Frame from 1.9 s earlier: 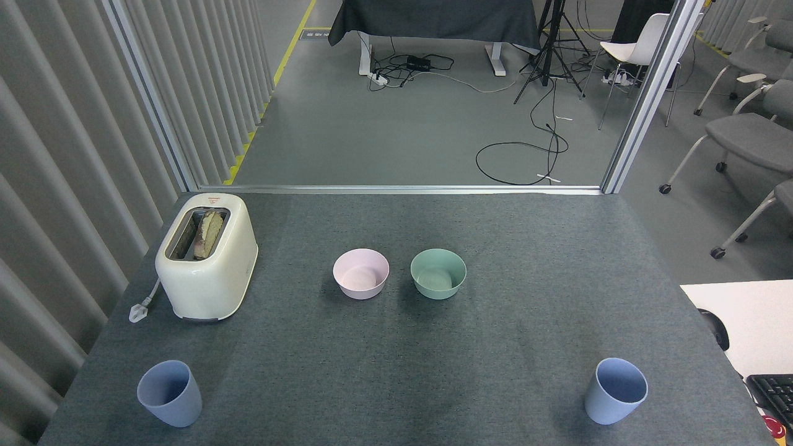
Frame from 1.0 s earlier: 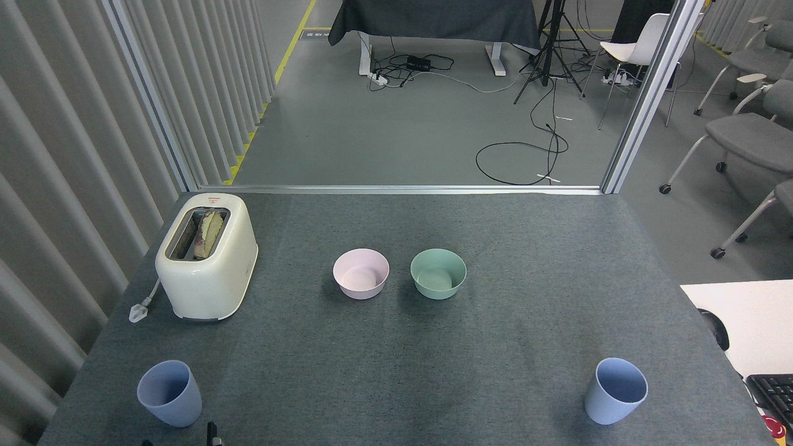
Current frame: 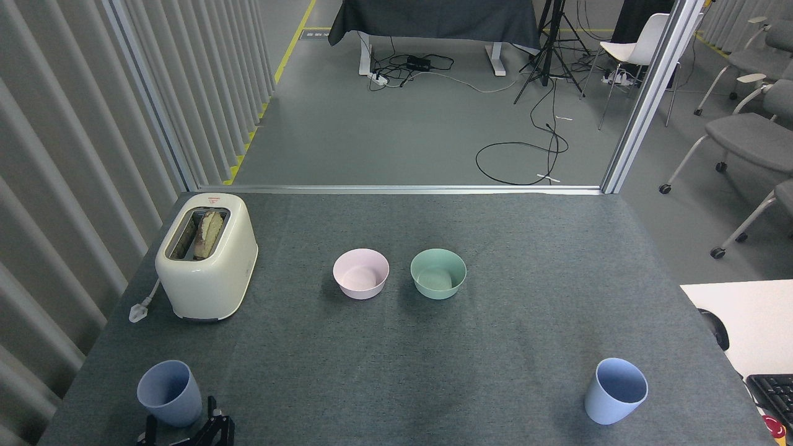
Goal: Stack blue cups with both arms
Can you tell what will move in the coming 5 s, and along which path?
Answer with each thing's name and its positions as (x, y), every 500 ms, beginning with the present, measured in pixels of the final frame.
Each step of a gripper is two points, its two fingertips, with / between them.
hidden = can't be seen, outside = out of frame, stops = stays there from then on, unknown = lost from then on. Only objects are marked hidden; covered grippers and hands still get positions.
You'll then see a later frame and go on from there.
blue cup: (170, 393) (166, 393) (164, 392) (159, 387) (301, 382) (382, 380) (397, 381) stops
robot's left gripper: (154, 418)/(210, 400) (140, 415)/(196, 394) (142, 409)/(196, 389) (151, 394)/(185, 383) (302, 365)/(330, 371) (379, 377)/(405, 389) (384, 377)/(414, 392) (377, 378)/(416, 399) (373, 381)/(419, 404) (367, 392)/(414, 415) (312, 423)/(364, 436)

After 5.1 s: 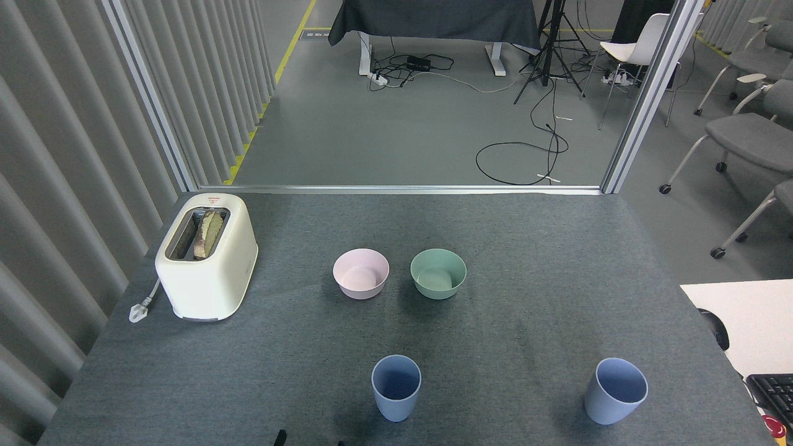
blue cup: (616, 390) (616, 390) (616, 390) (614, 388) (614, 387) (615, 388) (619, 386) (560, 330) (469, 322) (418, 335) (404, 345)
robot's left gripper: (290, 433)/(343, 444) outside outside (220, 445)/(277, 444) outside/(269, 445) outside/(266, 445) outside outside outside stops
robot's right gripper: outside (635, 429)/(580, 427) (632, 412)/(578, 409) (629, 401)/(576, 399) (630, 396)/(577, 392) (631, 396)/(581, 393) (626, 390)/(593, 388) (576, 334)/(545, 336) (457, 310)/(425, 323) (422, 331)/(389, 347) (411, 339)/(378, 355)

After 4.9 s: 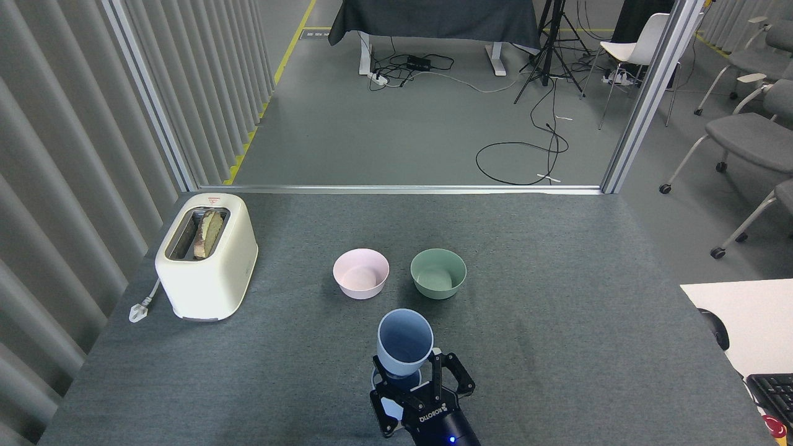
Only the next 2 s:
blue cup: (404, 342) (404, 353) (398, 374) stops
robot's right gripper: (412, 338)/(378, 354) (412, 349)/(378, 365) (418, 353)/(367, 378) (425, 319)/(369, 342) (549, 349)/(495, 359)

